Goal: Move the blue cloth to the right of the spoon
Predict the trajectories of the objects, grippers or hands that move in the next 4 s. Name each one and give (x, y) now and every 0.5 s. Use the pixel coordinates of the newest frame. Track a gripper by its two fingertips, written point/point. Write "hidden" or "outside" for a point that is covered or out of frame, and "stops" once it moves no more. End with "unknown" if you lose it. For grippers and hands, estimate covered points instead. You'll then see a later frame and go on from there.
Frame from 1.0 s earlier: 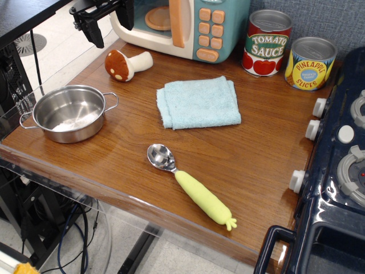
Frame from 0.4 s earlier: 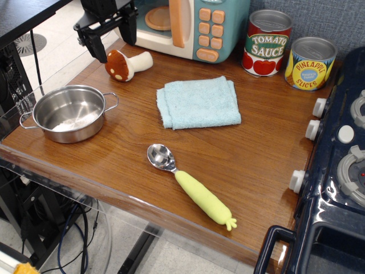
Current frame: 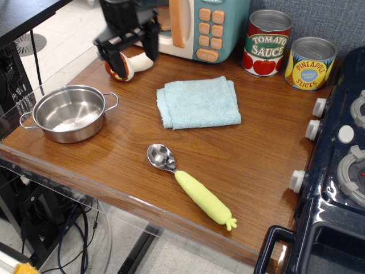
light blue folded cloth: (199, 103) (199, 103) (199, 103) (199, 103) (202, 110) (218, 141) (229, 165) (232, 168) (234, 168)
black robot gripper: (124, 78)/(153, 60) (156, 92)/(190, 78) (174, 107)/(208, 95) (175, 110)/(209, 99) (178, 118)/(213, 107) (191, 145)/(231, 137) (198, 167)/(241, 162) (201, 164)/(245, 157) (204, 155)/(250, 146)

